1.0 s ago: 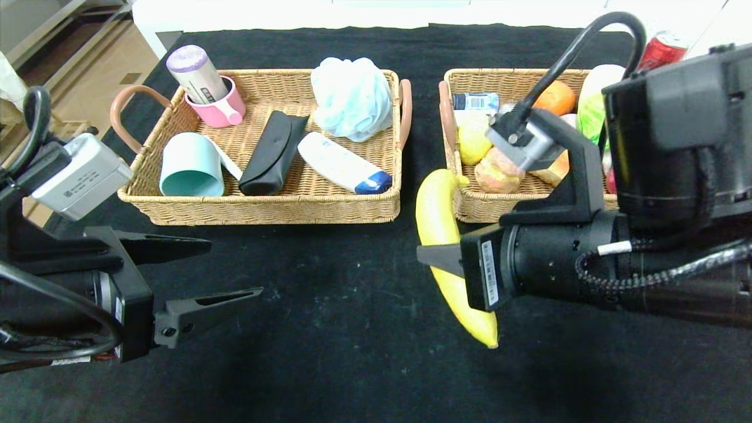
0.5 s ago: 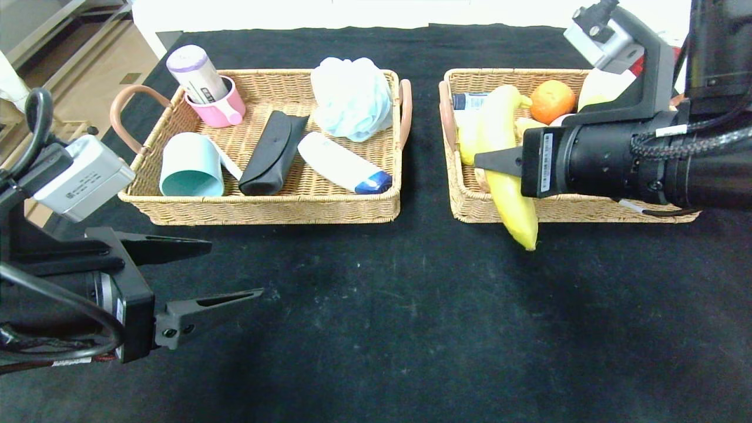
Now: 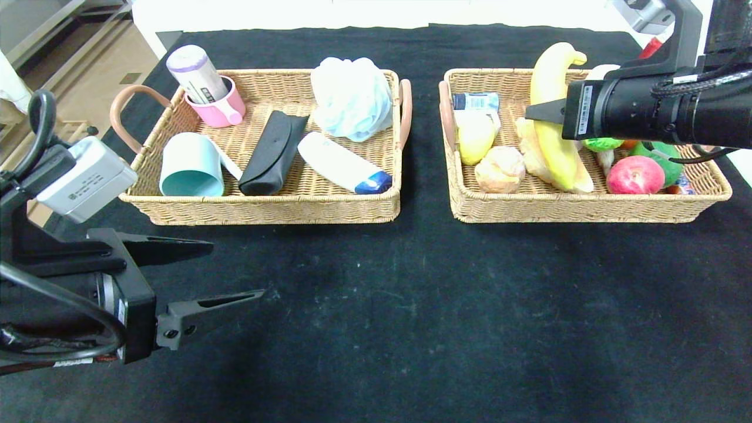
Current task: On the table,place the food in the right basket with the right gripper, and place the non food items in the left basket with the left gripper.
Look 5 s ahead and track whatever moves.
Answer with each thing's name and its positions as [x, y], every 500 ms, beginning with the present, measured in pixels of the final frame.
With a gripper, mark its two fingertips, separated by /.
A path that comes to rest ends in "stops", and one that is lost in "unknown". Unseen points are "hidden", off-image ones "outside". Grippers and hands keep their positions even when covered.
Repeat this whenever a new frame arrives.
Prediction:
yellow banana: [556, 115] [550, 127] [544, 139] [538, 150] [533, 146] [528, 141] stops
robot's left gripper: [210, 245]/[258, 291] [210, 245]/[258, 291] [210, 246]/[258, 292] [211, 246]/[258, 292] [200, 234]/[249, 281] [181, 231]/[233, 277] [42, 259]/[101, 329] outside outside outside outside
robot's right gripper: [528, 110]/[548, 110] [534, 107]/[553, 105] [523, 113]/[561, 108] [529, 109]/[578, 100] [566, 156]/[617, 131] [643, 243]/[694, 202] outside outside outside outside outside

